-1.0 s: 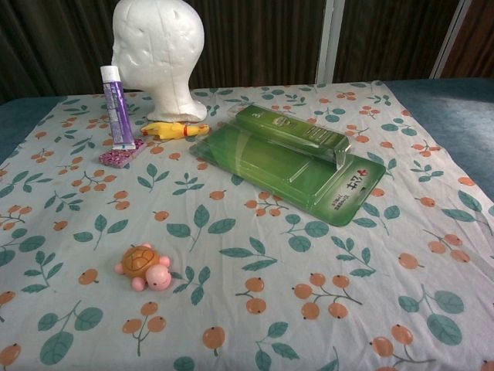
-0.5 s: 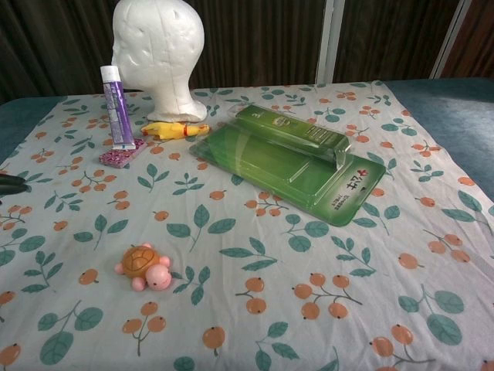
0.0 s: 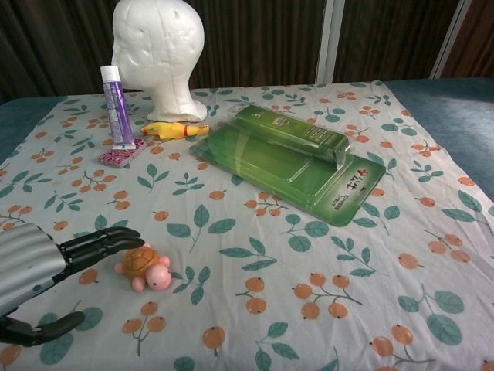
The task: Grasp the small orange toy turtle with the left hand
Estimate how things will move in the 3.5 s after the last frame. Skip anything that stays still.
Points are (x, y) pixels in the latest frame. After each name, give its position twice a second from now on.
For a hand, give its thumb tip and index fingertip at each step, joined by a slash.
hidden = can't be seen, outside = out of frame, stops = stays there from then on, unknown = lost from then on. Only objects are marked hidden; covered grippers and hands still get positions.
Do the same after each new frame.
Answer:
left robot hand: (83, 316)/(144, 243) (125, 290)/(176, 234) (138, 275)/(150, 258) (144, 274)/(155, 259) (141, 277)/(164, 250) (140, 273)/(146, 258) (136, 276)/(152, 249) (113, 274)/(163, 205)

